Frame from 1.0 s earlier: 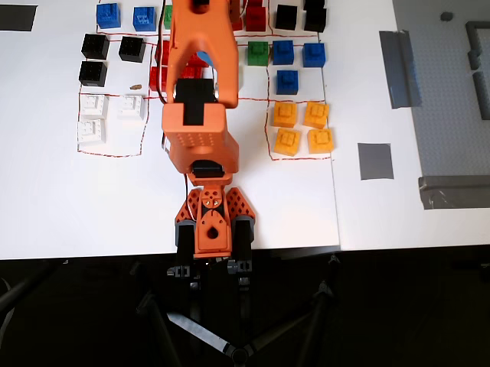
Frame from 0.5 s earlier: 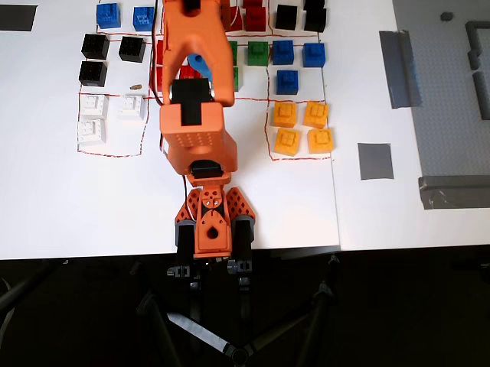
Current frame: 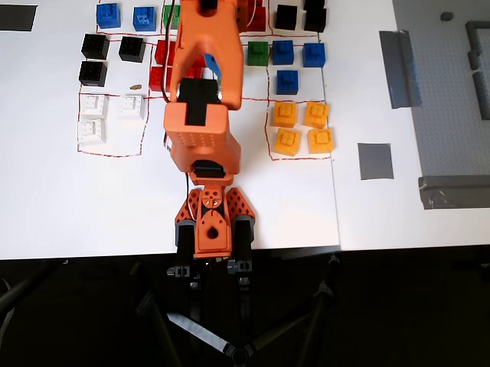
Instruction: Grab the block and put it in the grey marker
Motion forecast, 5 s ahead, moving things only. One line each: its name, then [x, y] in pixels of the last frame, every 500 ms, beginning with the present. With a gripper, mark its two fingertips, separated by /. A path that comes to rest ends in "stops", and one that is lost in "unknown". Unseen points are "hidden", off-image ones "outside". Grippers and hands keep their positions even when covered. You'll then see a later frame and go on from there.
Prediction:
robot gripper: [195, 60]/[227, 62] [258, 60]/[287, 73] [263, 68]/[292, 81] [269, 67]/[298, 81] [273, 69]/[302, 83] [276, 78]/[301, 92] [289, 82]/[308, 94] [311, 78]/[329, 93] [334, 75]/[350, 92] [368, 101]/[379, 120] [387, 131]/[394, 152]

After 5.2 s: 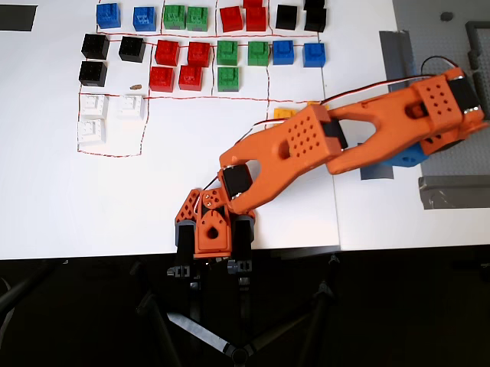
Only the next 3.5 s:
robot gripper: [388, 139]/[395, 161] [382, 148]/[388, 174] [371, 122]/[383, 148] [346, 96]/[364, 120] [267, 69]/[294, 81] [216, 59]/[247, 63] [191, 60]/[223, 60] [191, 60]/[223, 60]

